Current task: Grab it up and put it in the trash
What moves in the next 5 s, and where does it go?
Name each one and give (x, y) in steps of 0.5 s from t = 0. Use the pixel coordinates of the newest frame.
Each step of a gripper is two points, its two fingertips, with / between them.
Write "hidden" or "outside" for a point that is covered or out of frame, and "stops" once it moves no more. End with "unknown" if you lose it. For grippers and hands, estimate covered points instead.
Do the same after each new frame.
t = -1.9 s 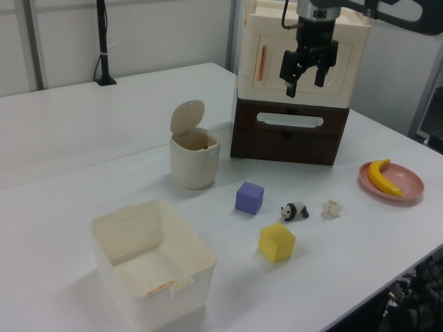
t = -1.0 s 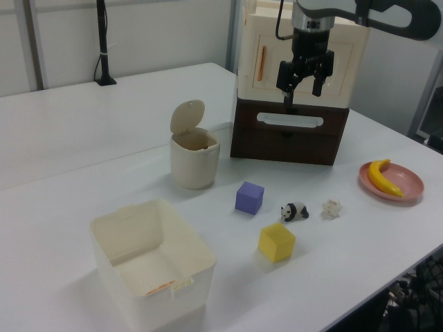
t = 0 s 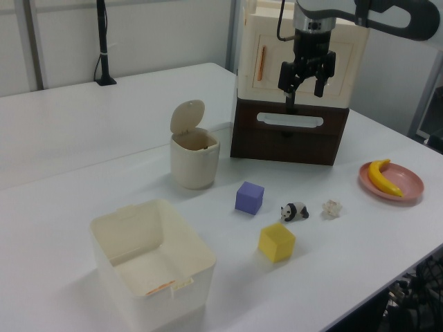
gripper: (317, 96)/(291, 106) (320, 97)/(293, 106) (320, 98)/(293, 107) (319, 98)/(293, 108) (327, 117)/(301, 128) (351, 146)/(325, 159) (333, 154)/(311, 171) (336, 177)/(318, 197) (342, 185)/(325, 206) (336, 190)/(321, 210) (336, 191)/(321, 212)

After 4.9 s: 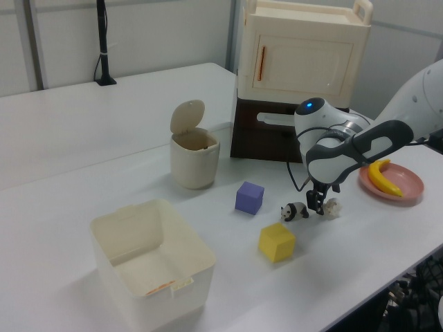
crumpled white paper ball: (332, 207) (332, 207) (332, 207) (331, 209) (330, 210) (330, 209) (331, 191) (315, 136) (281, 114) (255, 111) (232, 110)
gripper: (336, 191)/(321, 212) (336, 191)/(321, 211) (334, 193)/(317, 212) (334, 200)/(318, 215) (329, 208)/(324, 212) (327, 209)/(325, 211) (329, 191)/(327, 193) (310, 131)/(307, 133) (274, 112)/(272, 113) (245, 112)/(243, 113) (226, 110)/(224, 110)

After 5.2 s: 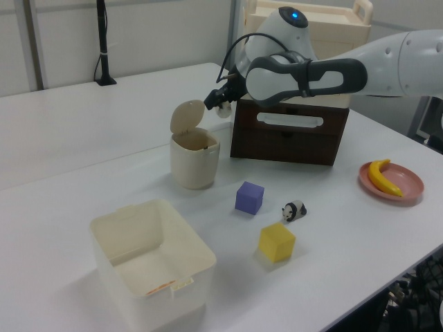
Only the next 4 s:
crumpled white paper ball: (223, 109) (206, 115) hidden hidden hidden hidden hidden hidden hidden
gripper: (217, 108)/(214, 109) (199, 114)/(197, 115) (200, 110)/(190, 113) (215, 100)/(194, 109) (244, 62)/(221, 69) (270, 96)/(247, 103) (318, 105)/(293, 115) (295, 110)/(270, 120) (293, 110)/(268, 120)

